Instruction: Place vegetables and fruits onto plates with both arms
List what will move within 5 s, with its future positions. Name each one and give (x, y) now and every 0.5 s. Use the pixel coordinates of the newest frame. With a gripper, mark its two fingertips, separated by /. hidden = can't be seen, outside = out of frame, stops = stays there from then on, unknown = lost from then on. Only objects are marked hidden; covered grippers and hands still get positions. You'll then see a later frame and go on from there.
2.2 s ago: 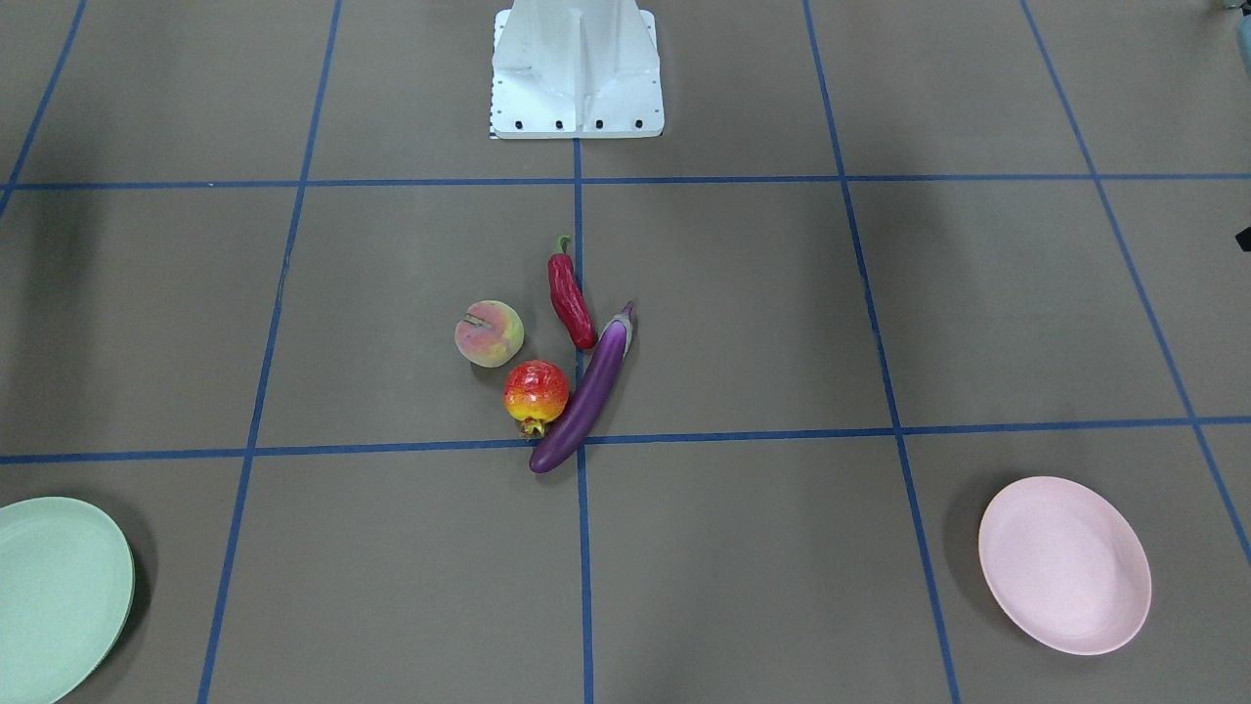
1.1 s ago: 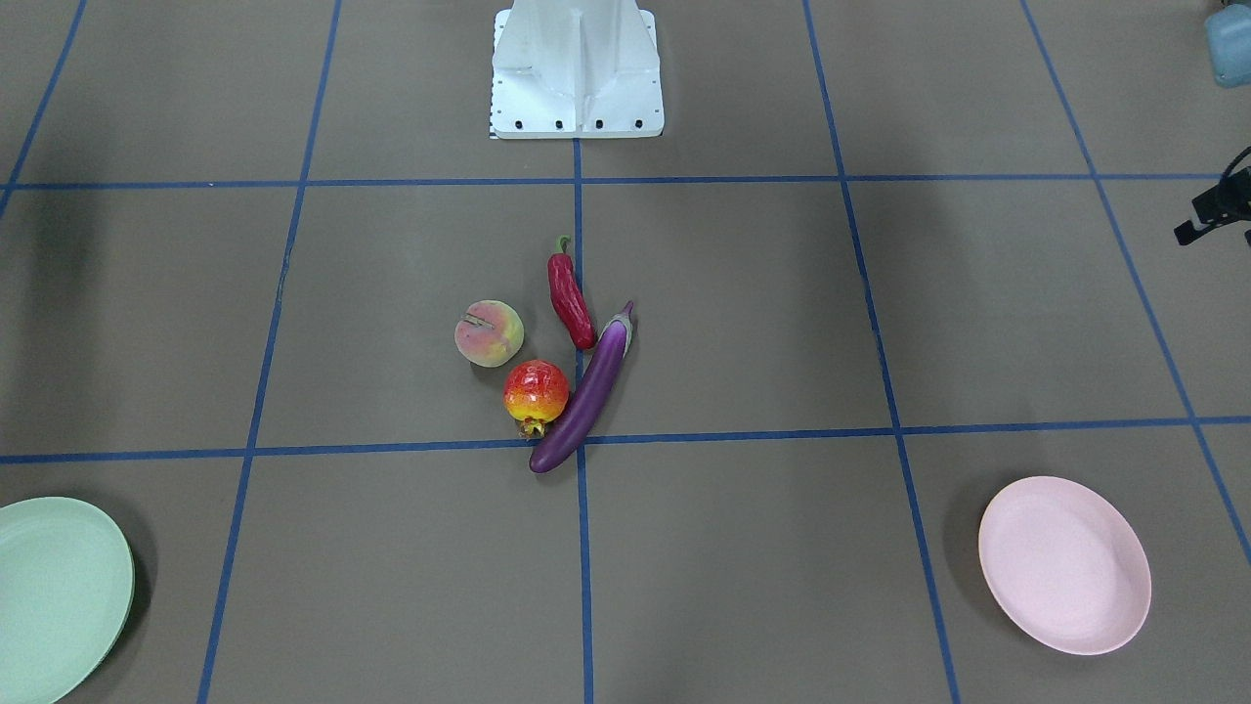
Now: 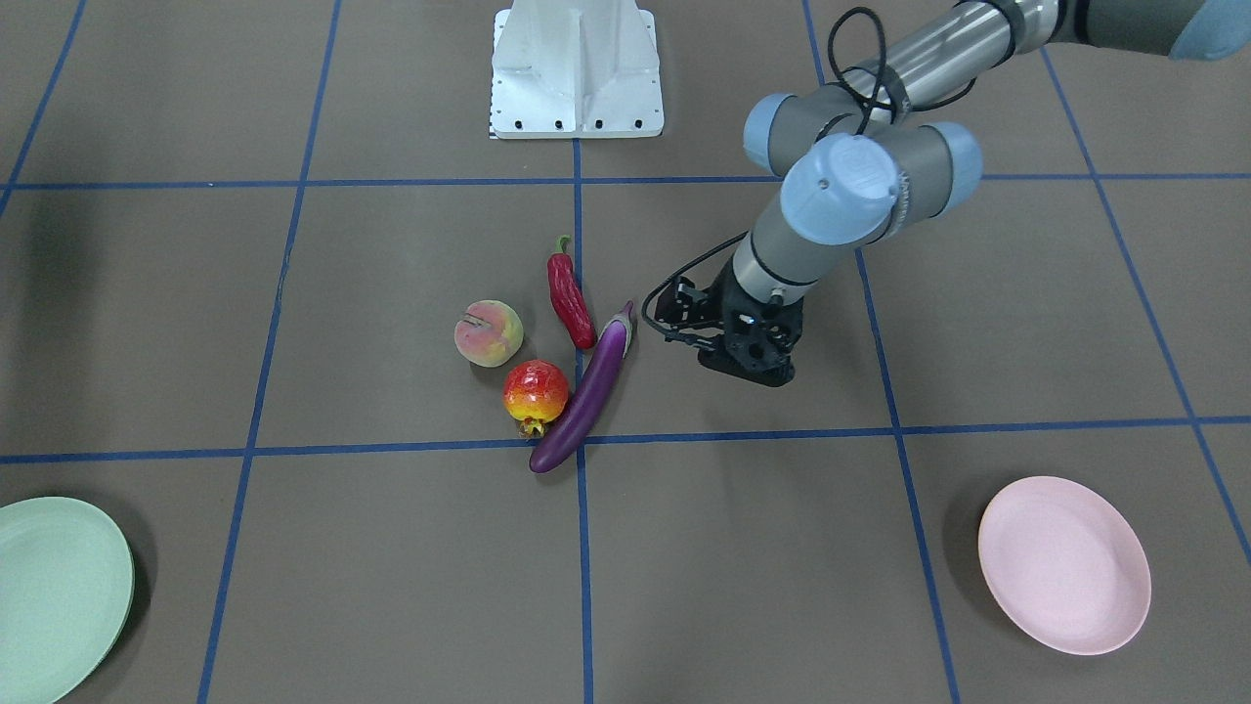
purple eggplant: (588, 393) (588, 393) (588, 393) (602, 402) (630, 422) (713, 453) (922, 507) (1039, 545) (1064, 567) (1089, 590) (1099, 598)
robot's left gripper: (745, 357)/(677, 336) (670, 383)/(602, 359) (631, 390)/(571, 366) (631, 388)/(576, 365) (624, 387)/(585, 372) (743, 410)/(714, 407) (954, 462)/(926, 471) (1093, 537)/(1071, 553) (1113, 561)/(1093, 577) (1124, 560)/(1079, 596) (1136, 564)/(1081, 608)
robot's right gripper: outside outside outside outside outside outside (170, 317)/(93, 329) (371, 305)/(297, 309) (442, 301)/(373, 301) (463, 307)/(396, 301) (489, 309)/(423, 305)

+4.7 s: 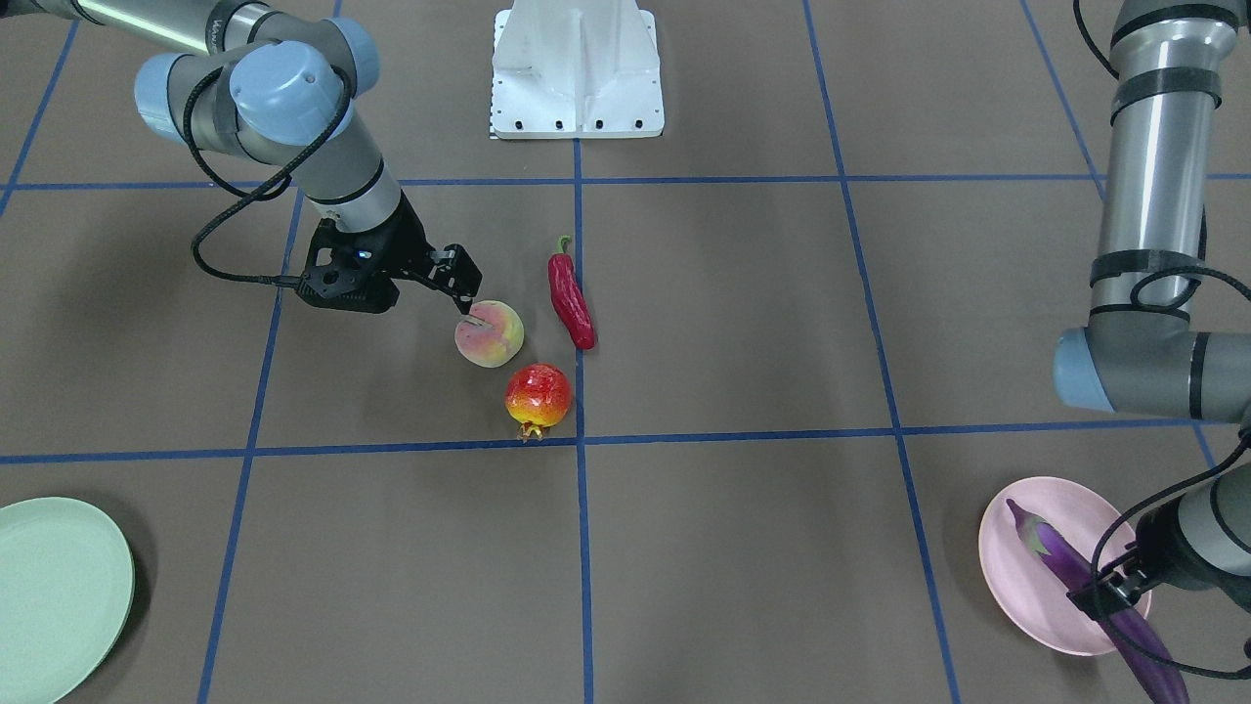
pink-yellow peach: (489, 332) (489, 332) (489, 332) (489, 332) (489, 332) (489, 332) (450, 365) (409, 399) (321, 463) hidden hidden
robot's left gripper: (1133, 560)/(1078, 604) (1136, 564)/(1081, 607) (1134, 565)/(1078, 608) (1131, 565)/(1075, 608) (1130, 565)/(1074, 607) (1129, 565)/(1072, 608) (1126, 565)/(1070, 607) (1086, 563)/(1027, 602) (857, 487)/(796, 515) (678, 393)/(615, 419) (586, 320)/(523, 344)
robot's right gripper: (471, 309)/(404, 302) (500, 310)/(434, 309) (504, 320)/(439, 320) (511, 328)/(446, 327) (515, 329)/(451, 328) (515, 331)/(452, 329) (515, 333)/(461, 331) (488, 363)/(433, 359) (338, 470)/(276, 462) (136, 565)/(67, 551) outside

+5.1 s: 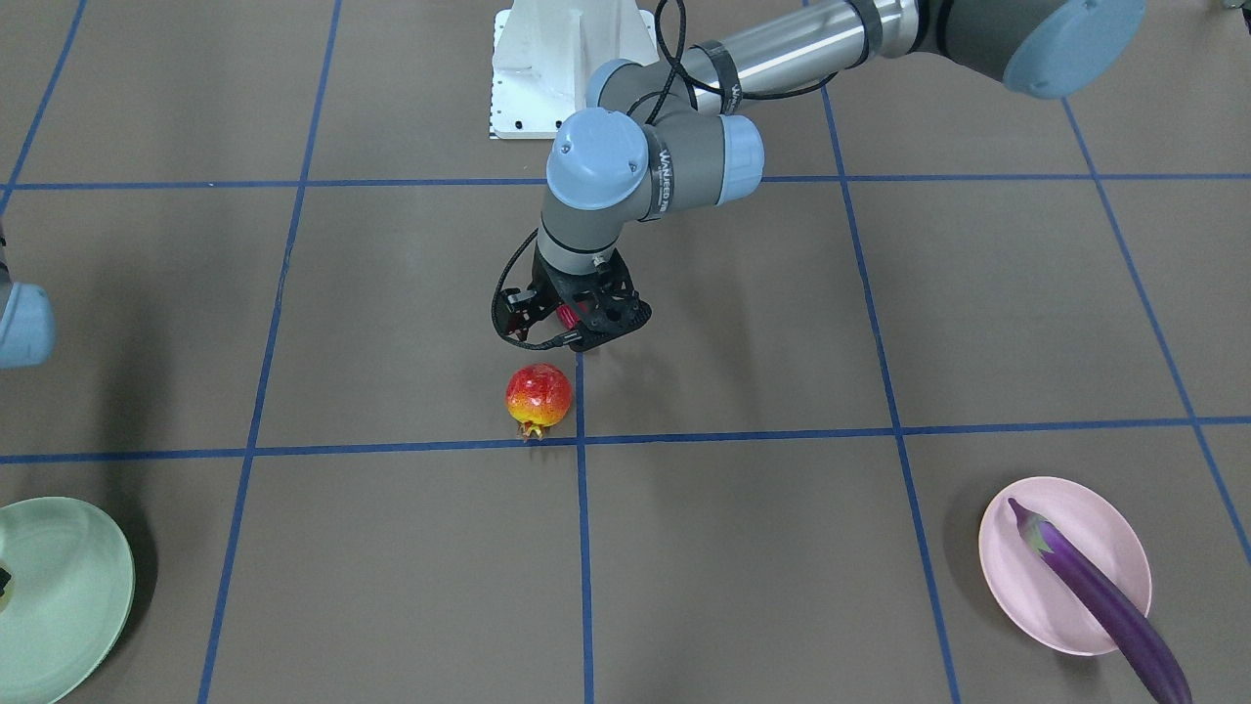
red chili pepper: (569, 297) (569, 297) (569, 297) (569, 297) (600, 323) (702, 392) (855, 470) (1009, 549) (1089, 597) (1068, 602) (1052, 606)
robot's left gripper: (583, 314)/(520, 338) (580, 289)/(517, 308) (579, 273)/(518, 289) (576, 274)/(525, 288) (570, 297)/(549, 302) (716, 367)/(693, 373) (962, 478)/(944, 493) (1057, 554)/(1042, 572) (1077, 572)/(1058, 592) (1083, 567)/(1042, 607) (1087, 564)/(1036, 613)
robot's right gripper: outside outside (6, 599)/outside (49, 577)/outside (88, 554)/(5, 543) (227, 495)/(156, 481) (334, 434)/(267, 422) (368, 412)/(302, 400) (381, 403)/(316, 392) (460, 369)/(397, 360) (523, 362)/(463, 349)

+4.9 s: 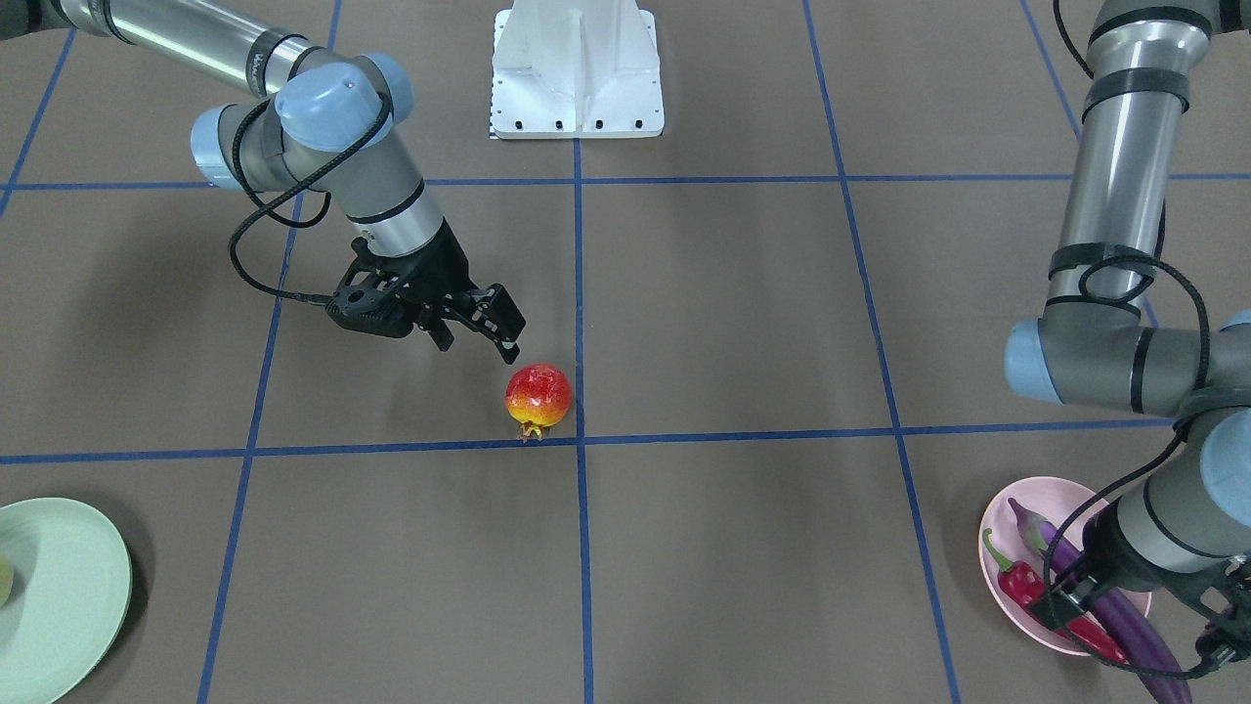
red-yellow pomegranate: (538, 399) (538, 399) (538, 399) (530, 403) (462, 441) (393, 479) (317, 516) (211, 552) (105, 588) (39, 607) (45, 597)
robot's left gripper: (1087, 564)/(1036, 612) (1085, 564)/(1034, 613) (1082, 563)/(1030, 611) (1075, 561)/(1023, 607) (1069, 559)/(1017, 605) (1055, 559)/(1000, 604) (1052, 544)/(997, 586) (1050, 541)/(995, 582) (1049, 541)/(993, 582) (1074, 514)/(1012, 541) (1208, 431)/(1134, 433)
robot's right gripper: (512, 360)/(452, 348) (545, 373)/(487, 357) (555, 382)/(497, 365) (563, 399)/(506, 383) (564, 404)/(514, 390) (521, 433)/(472, 418) (313, 533)/(255, 517) (102, 605)/(36, 586) (56, 614)/outside (13, 598)/outside outside

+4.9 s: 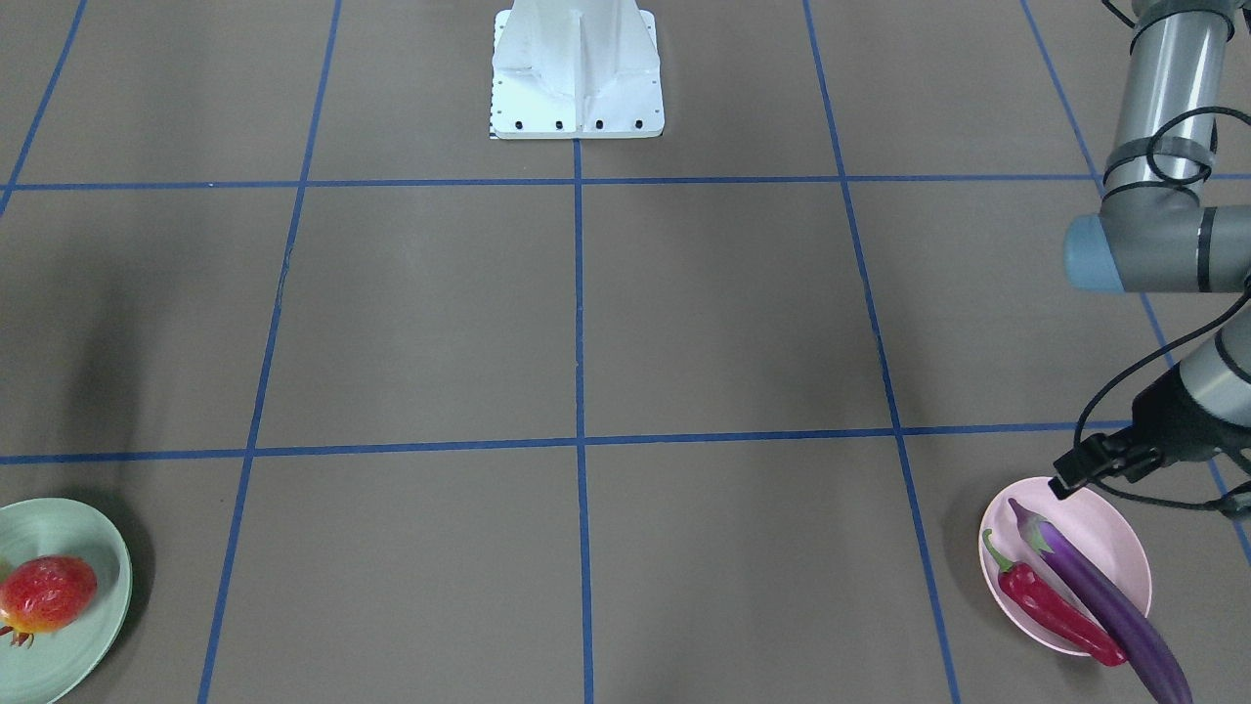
robot's left gripper: (1164, 451)/(1094, 459) outside outside outside/(1246, 234) outside/(1241, 238) outside/(1249, 251) outside outside stops

